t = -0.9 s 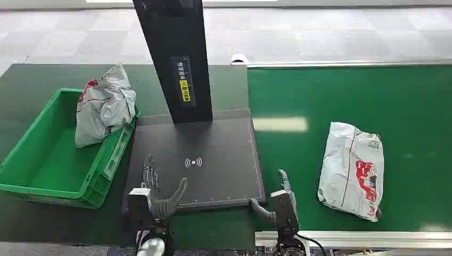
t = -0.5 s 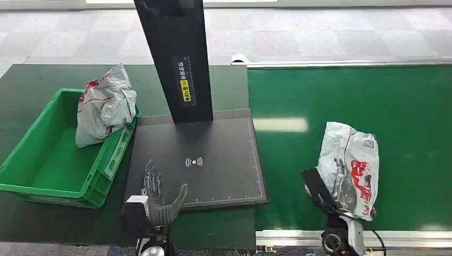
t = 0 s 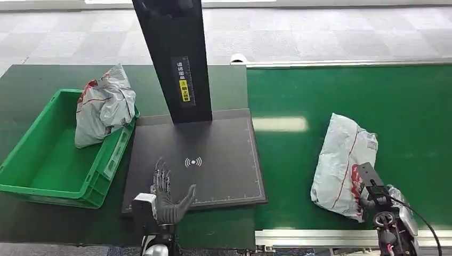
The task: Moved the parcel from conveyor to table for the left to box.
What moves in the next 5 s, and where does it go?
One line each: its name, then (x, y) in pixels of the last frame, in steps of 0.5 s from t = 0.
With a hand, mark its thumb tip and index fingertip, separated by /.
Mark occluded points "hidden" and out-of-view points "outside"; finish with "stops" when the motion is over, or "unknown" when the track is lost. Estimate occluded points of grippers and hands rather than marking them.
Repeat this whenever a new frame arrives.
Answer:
white plastic parcel with red print: (344, 168) (333, 169) (322, 164) (311, 158) (301, 154) (296, 154) (291, 149) (299, 137) (300, 121) (268, 128) (234, 146)
left robot hand: (194, 185)/(162, 158) (194, 183)/(160, 156) (189, 183)/(155, 157) (184, 183)/(150, 158) (182, 183)/(147, 158) (189, 183)/(156, 155) (189, 181)/(155, 155) (183, 182)/(148, 158) (166, 180)/(127, 164) (159, 177)/(119, 165) (165, 175)/(128, 162)
right robot hand: (359, 191)/(376, 178) (355, 184)/(370, 166) (347, 169)/(370, 147) (340, 154)/(369, 128) (329, 145)/(363, 117) (308, 162)/(333, 134) (290, 171)/(307, 148) (301, 150)/(316, 134) (308, 132)/(321, 119) (280, 136)/(292, 123) (245, 154)/(255, 136)

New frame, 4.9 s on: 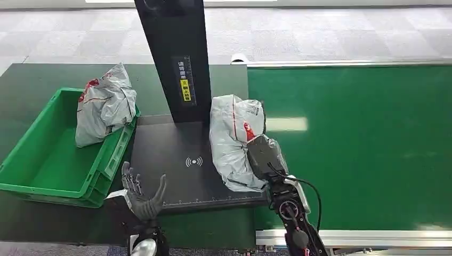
white plastic parcel with red print: (239, 143) (218, 159) (218, 159) (218, 159) (218, 159) (213, 157) (201, 151) (169, 128) (101, 90) (27, 94) (40, 98)
left robot hand: (164, 175)/(126, 162) (172, 175)/(133, 160) (175, 179)/(137, 162) (215, 154)/(187, 113) (236, 163)/(228, 126) (240, 168)/(245, 140) (229, 153)/(229, 130) (181, 124)/(177, 108) (82, 87)/(72, 77) (18, 97)/(5, 79) (46, 81)/(29, 62)
right robot hand: (251, 149)/(262, 136) (220, 177)/(229, 135) (224, 204)/(225, 146) (280, 194)/(315, 162) (275, 195)/(314, 166) (263, 197)/(299, 166) (262, 198)/(298, 167) (265, 199)/(301, 170) (270, 202)/(308, 175) (268, 203)/(305, 176) (267, 203)/(302, 176)

